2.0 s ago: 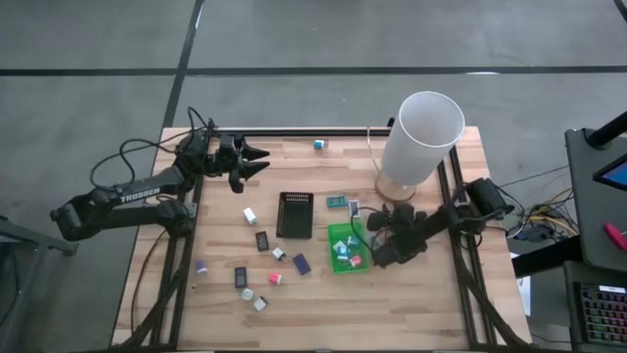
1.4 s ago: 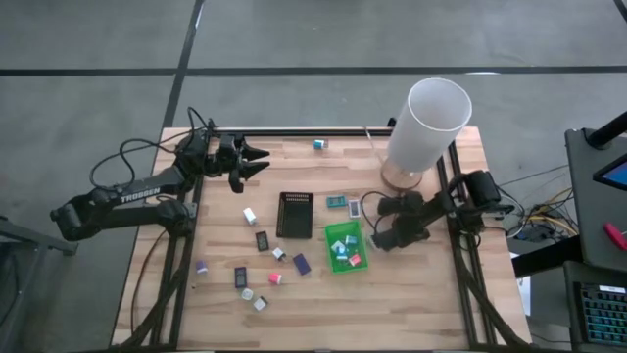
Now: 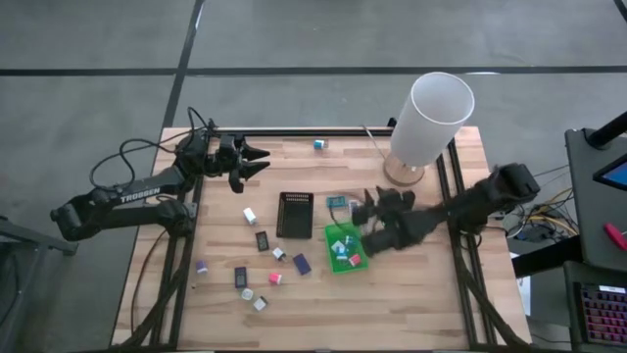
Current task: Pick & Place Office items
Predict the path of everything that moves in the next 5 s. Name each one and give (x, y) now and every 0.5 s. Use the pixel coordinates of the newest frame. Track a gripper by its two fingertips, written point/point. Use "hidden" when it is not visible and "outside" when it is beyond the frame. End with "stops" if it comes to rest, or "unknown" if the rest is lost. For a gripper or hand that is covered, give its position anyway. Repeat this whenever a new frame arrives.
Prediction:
robot's right gripper: (366, 188)/(376, 186) (334, 166)/(345, 160) (314, 160)/(324, 155) (308, 143)/(318, 141) (299, 148)/(309, 145) (299, 163)/(307, 159) (308, 155)/(315, 150) (313, 137)/(317, 132) (310, 141)/(314, 135) (314, 146)/(318, 141) (315, 149)/(317, 146)

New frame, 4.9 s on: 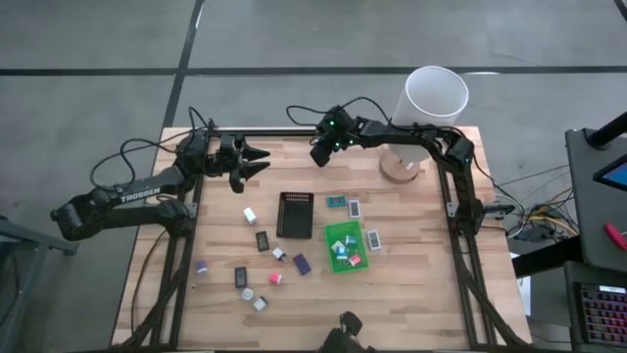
white table lamp: (424, 124) (423, 124) (423, 125) (423, 125) (423, 125) (423, 125) (426, 122) (433, 119) (440, 116) stops
robot's right gripper: (314, 149)/(317, 146) (310, 154)/(310, 153) (326, 181)/(326, 181) (348, 177)/(348, 177) (363, 175)/(363, 175) (369, 168)/(369, 168) (380, 167)/(380, 167) (390, 165)/(390, 165) (399, 162)/(399, 162) (400, 158)/(400, 158) (395, 161)/(395, 161)

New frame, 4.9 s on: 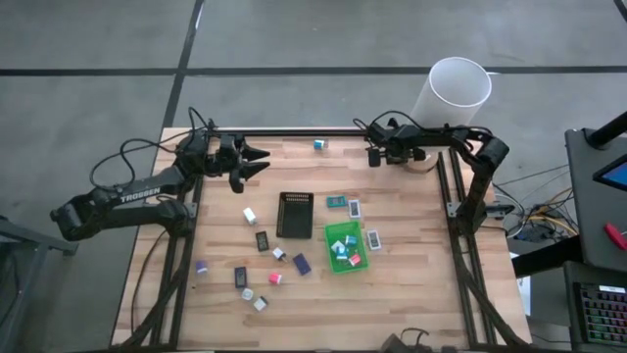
robot's right gripper: (397, 159)/(397, 159) (384, 172)/(384, 172) (340, 149)/(340, 149) (334, 123)/(334, 123) (314, 133)/(314, 133) (317, 132)/(317, 132) (319, 137)/(319, 137) (314, 134)/(314, 134) (318, 138)/(318, 138) (324, 148)/(324, 148) (326, 147)/(326, 147)

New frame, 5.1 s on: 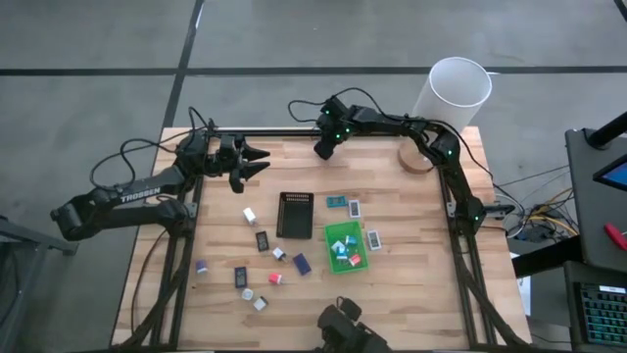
small blue and white stamp: hidden hidden hidden hidden hidden (337, 141) (363, 155) (388, 169) (414, 184) (421, 190) (421, 190)
robot's right gripper: (322, 146)/(322, 146) (315, 148)/(315, 148) (319, 155)/(319, 155) (315, 152)/(315, 152) (319, 144)/(319, 144) (324, 132)/(324, 132) (322, 137)/(322, 136) (333, 139)/(333, 139) (322, 128)/(322, 128) (341, 140)/(341, 140) (358, 175)/(358, 174)

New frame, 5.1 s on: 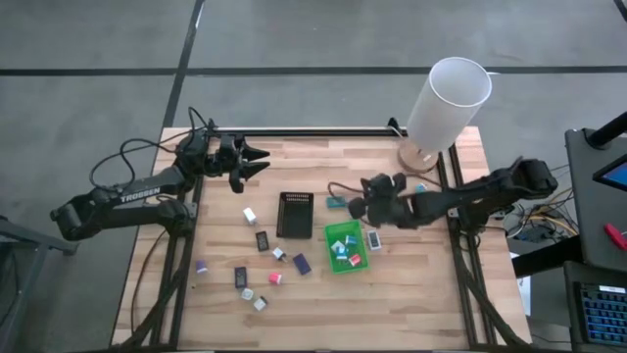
robot's right gripper: (362, 179)/(362, 179) (376, 187)/(376, 187) (400, 192)/(400, 192) (413, 195)/(415, 195) (408, 194)/(421, 195) (415, 194)/(428, 199) (415, 188)/(427, 196) stops

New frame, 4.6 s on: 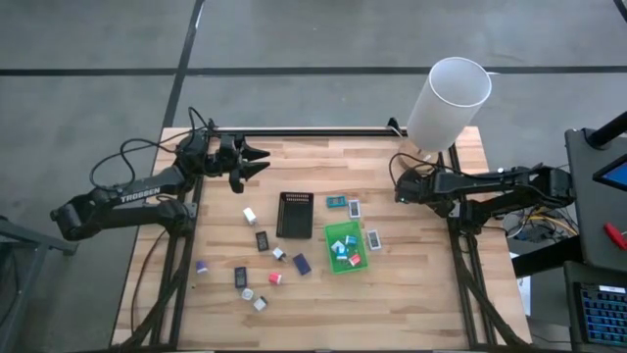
small blue and white stamp: hidden hidden hidden hidden hidden hidden (356, 217) (349, 229) (346, 231) hidden hidden
robot's right gripper: (418, 185)/(427, 193) (417, 187)/(425, 194) (419, 188)/(425, 193) (414, 192)/(420, 196) (396, 187)/(404, 189) (372, 191)/(379, 189) (350, 217)/(355, 212) (340, 238)/(345, 231) (342, 234)/(347, 228) (339, 233)/(347, 224) (338, 230)/(347, 220)

